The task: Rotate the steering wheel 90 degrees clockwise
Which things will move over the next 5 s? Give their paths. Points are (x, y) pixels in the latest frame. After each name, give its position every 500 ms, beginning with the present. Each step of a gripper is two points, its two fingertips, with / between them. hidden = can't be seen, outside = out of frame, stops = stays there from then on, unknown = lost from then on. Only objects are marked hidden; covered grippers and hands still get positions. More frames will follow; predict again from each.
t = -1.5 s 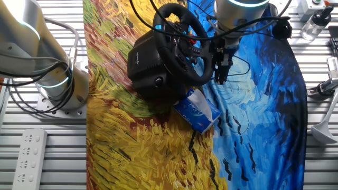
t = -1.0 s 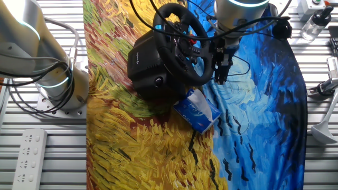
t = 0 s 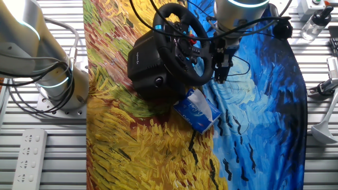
gripper: (214, 54)/(217, 81) (212, 63)/(217, 75) (215, 69)/(215, 70) (221, 64)/(221, 64) (217, 60)/(217, 60) (212, 59)/(212, 59) (192, 50)/(192, 50) (192, 50)/(192, 50) (195, 49)/(195, 49) (203, 48)/(203, 48) (201, 48)/(201, 48)

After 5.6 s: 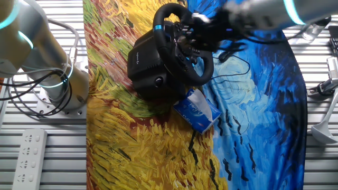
gripper: (178, 42)/(179, 44) (172, 30)/(178, 35) (162, 23)/(176, 36) (151, 23)/(166, 35) (153, 23)/(166, 34) (154, 27)/(164, 34) (154, 27)/(164, 34) (156, 28)/(162, 32) stops

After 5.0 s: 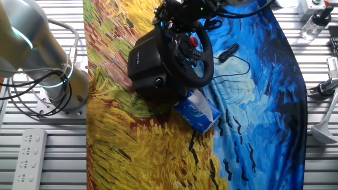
gripper: (155, 26)/(161, 31) (155, 25)/(161, 30) (154, 23)/(160, 29) (154, 22)/(160, 27) (154, 20)/(160, 26) (153, 18)/(159, 24) (152, 16)/(158, 23) (154, 15)/(159, 21) (154, 14)/(159, 21) (155, 14)/(159, 20) (157, 13)/(161, 20)

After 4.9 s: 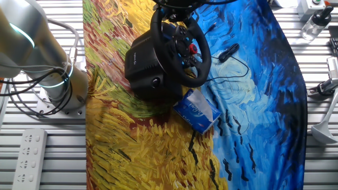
gripper: (156, 13)/(161, 20) (159, 12)/(163, 19) (160, 12)/(165, 19) (162, 11)/(166, 18) (163, 11)/(167, 18) (165, 10)/(169, 17) (169, 10)/(172, 17) (169, 9)/(173, 16) (171, 10)/(174, 17) (174, 10)/(178, 17) (177, 10)/(180, 16)

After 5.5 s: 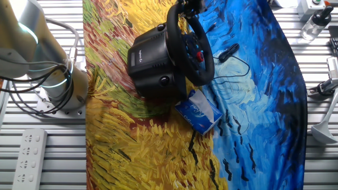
gripper: (178, 11)/(181, 17) (180, 12)/(183, 18) (183, 13)/(185, 19) (185, 15)/(186, 21) (186, 16)/(187, 22) (186, 17)/(187, 23) (185, 17)/(187, 23) (185, 20)/(187, 25) (185, 20)/(188, 29) stops

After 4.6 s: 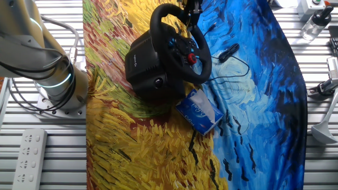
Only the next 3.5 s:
gripper: (186, 19)/(188, 29) (185, 19)/(188, 29) (185, 19)/(188, 29) (186, 19)/(189, 28) (188, 7)/(193, 20) outside/(192, 13) outside/(190, 4) outside

